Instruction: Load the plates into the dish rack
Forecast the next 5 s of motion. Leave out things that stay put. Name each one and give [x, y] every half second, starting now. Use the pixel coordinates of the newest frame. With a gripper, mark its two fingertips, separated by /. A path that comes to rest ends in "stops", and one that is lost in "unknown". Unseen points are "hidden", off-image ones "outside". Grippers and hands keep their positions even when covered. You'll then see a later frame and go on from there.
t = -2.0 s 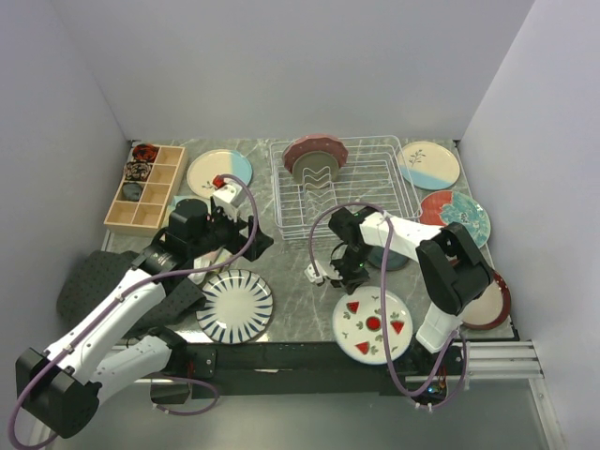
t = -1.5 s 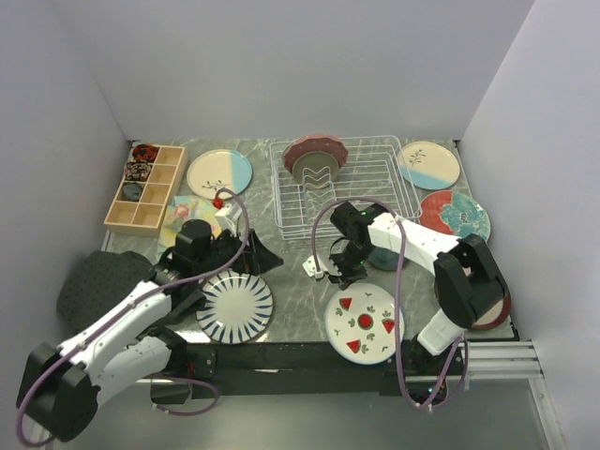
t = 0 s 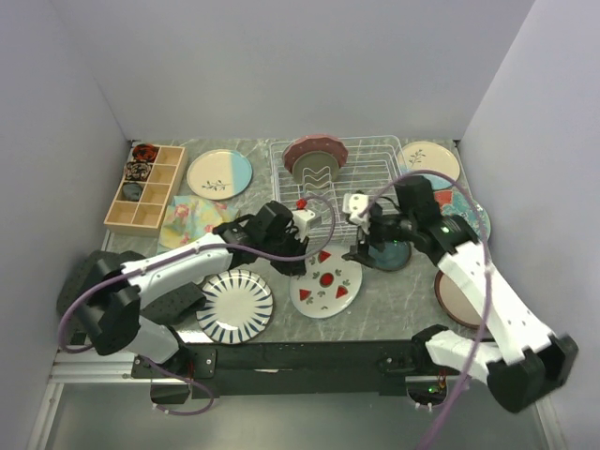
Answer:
white plate with watermelon pattern: [325, 281] [310, 222] [301, 166] [307, 162] [311, 160] [315, 157] [317, 158] [319, 162] stops
robot's left gripper: [303, 270]/[305, 271] [285, 211]/[287, 213] [281, 155]/[282, 157] [291, 149]/[292, 151] [296, 140]/[297, 143] [300, 145]/[301, 147] [301, 145]/[302, 147] [302, 151]/[303, 153] [302, 155]/[303, 159] [304, 143]/[308, 150] [301, 111]/[315, 135]
robot's right gripper: [342, 255]/[347, 220] [373, 228]/[396, 201] [368, 235]/[387, 209] stops

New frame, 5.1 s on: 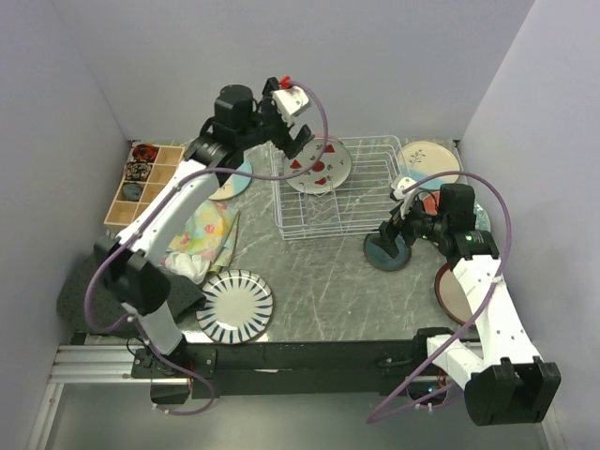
small dark teal plate: [387, 251] [387, 251] [387, 251] [387, 251] [380, 253] [362, 258] [344, 262] [336, 267] [331, 270] [320, 272] [297, 255]
robot's left gripper: [294, 105]/[314, 136] [279, 128]/[303, 154] [254, 212]/[278, 227] [249, 219]/[274, 231] [258, 229]/[280, 237] [272, 268]/[284, 261] [293, 285]/[309, 268] [312, 277]/[321, 264] [321, 269]/[323, 267] [305, 270]/[308, 269] [283, 249]/[286, 251]
robot's right gripper: [371, 239]/[389, 213] [371, 260]/[385, 233] [374, 273]/[388, 247] [379, 275]/[386, 260] [377, 269]/[377, 269] [363, 276]/[363, 276] [347, 282]/[347, 282] [342, 288]/[342, 288] [340, 291]/[340, 290] [343, 302]/[339, 269] [354, 280]/[359, 245]

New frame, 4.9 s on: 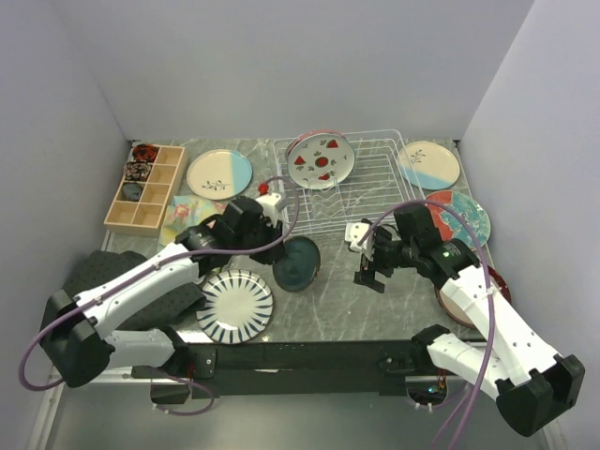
small dark teal plate: [296, 263] [305, 197] [314, 165] [319, 161] [320, 163] [323, 169] [323, 173] [323, 176] stops
robot's left gripper: [283, 253]/[287, 255] [294, 186]/[297, 189] [304, 147]/[306, 151] [313, 149]/[314, 153] [317, 150]/[318, 154] [319, 158]/[320, 162] [318, 161]/[320, 164] [319, 163]/[321, 169] [316, 150]/[324, 164] [282, 131]/[305, 161] [213, 198]/[245, 220]
robot's right gripper: [354, 281]/[358, 246] [355, 272]/[362, 238] [357, 272]/[366, 239] [359, 271]/[368, 240] [360, 272]/[368, 240] [360, 271]/[369, 240] [360, 273]/[369, 241] [361, 272]/[371, 241] [365, 269]/[375, 239] [365, 270]/[376, 240] [331, 314]/[320, 281]

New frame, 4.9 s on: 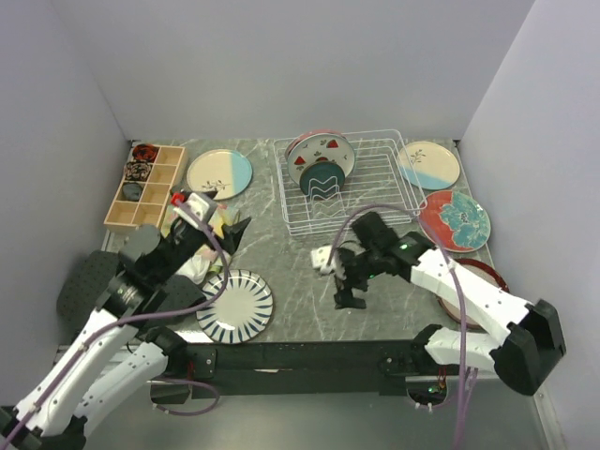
white plate with blue stripes: [234, 306] [234, 306] [235, 302] [237, 293] [261, 291] [292, 288] [308, 286] [308, 286] [305, 286] [295, 288] [290, 275]
robot's left gripper: [218, 192]/[250, 216] [181, 208]/[219, 217] [170, 208]/[209, 214] [169, 208]/[209, 214] [178, 210]/[215, 212] [233, 252]/[252, 238] [263, 309]/[282, 287] [276, 303]/[290, 285] [281, 288]/[283, 286] [266, 289]/[268, 287] [261, 273]/[263, 273]
robot's right gripper: [336, 306]/[329, 273] [287, 324]/[268, 299] [270, 322]/[260, 310] [262, 317]/[262, 317] [294, 323]/[294, 323] [323, 315]/[323, 315] [325, 311]/[325, 311] [324, 312]/[324, 312] [326, 317]/[323, 310] [339, 305]/[332, 271] [348, 285]/[350, 250]

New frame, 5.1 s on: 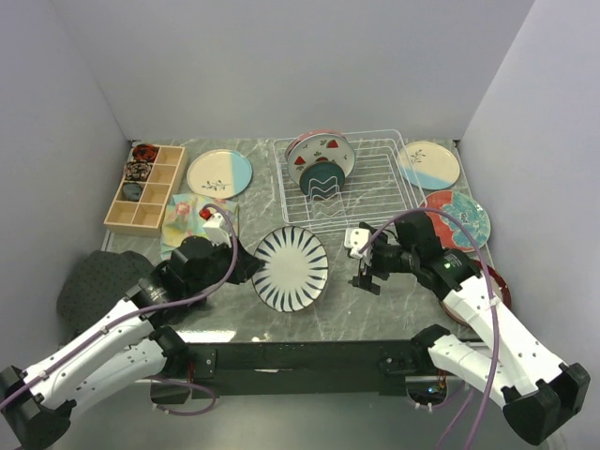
white plate with blue stripes: [290, 269] [290, 255] [295, 221] [305, 184] [313, 168] [317, 161] [318, 163] [319, 173] [323, 177] stops
robot's left gripper: [261, 261]/[263, 262] [262, 242]/[264, 243] [272, 208]/[274, 210] [284, 159]/[286, 160] [303, 148]/[305, 151] [307, 143]/[308, 145] [309, 145]/[310, 147] [312, 154]/[313, 156] [316, 142]/[322, 154] [300, 111]/[318, 139] [244, 133]/[274, 160]
robot's right gripper: [348, 281]/[353, 246] [351, 280]/[359, 244] [354, 278]/[362, 243] [355, 279]/[362, 244] [355, 280]/[362, 245] [355, 281]/[362, 246] [356, 280]/[363, 246] [356, 281]/[363, 247] [356, 280]/[363, 247] [361, 276]/[370, 243] [368, 269]/[380, 237]

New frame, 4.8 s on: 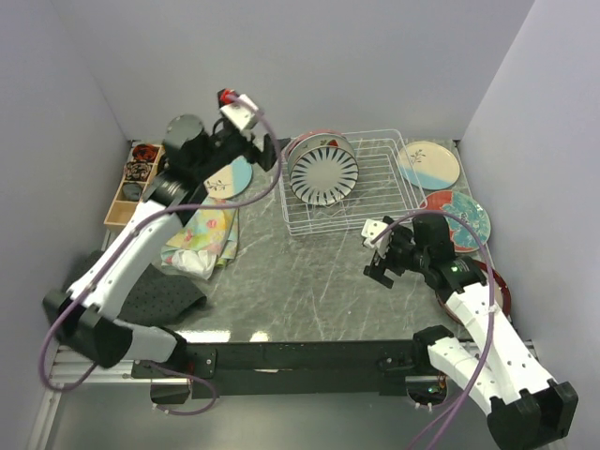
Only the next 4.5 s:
robot's left gripper: [262, 110]/[290, 139] [220, 162]/[253, 184] [210, 173]/[244, 187] [191, 174]/[224, 177] [205, 191]/[224, 179] [203, 199]/[225, 194] [220, 209]/[243, 209] [233, 218]/[253, 219] [236, 221]/[254, 223] [247, 231]/[261, 229]
robot's right gripper: [367, 270]/[379, 238] [369, 253]/[379, 219] [361, 256]/[368, 222] [334, 260]/[335, 224] [361, 238]/[376, 209] [421, 261]/[451, 244] [433, 300]/[459, 281] [439, 308]/[454, 295] [445, 306]/[448, 304] [439, 295]/[440, 293]

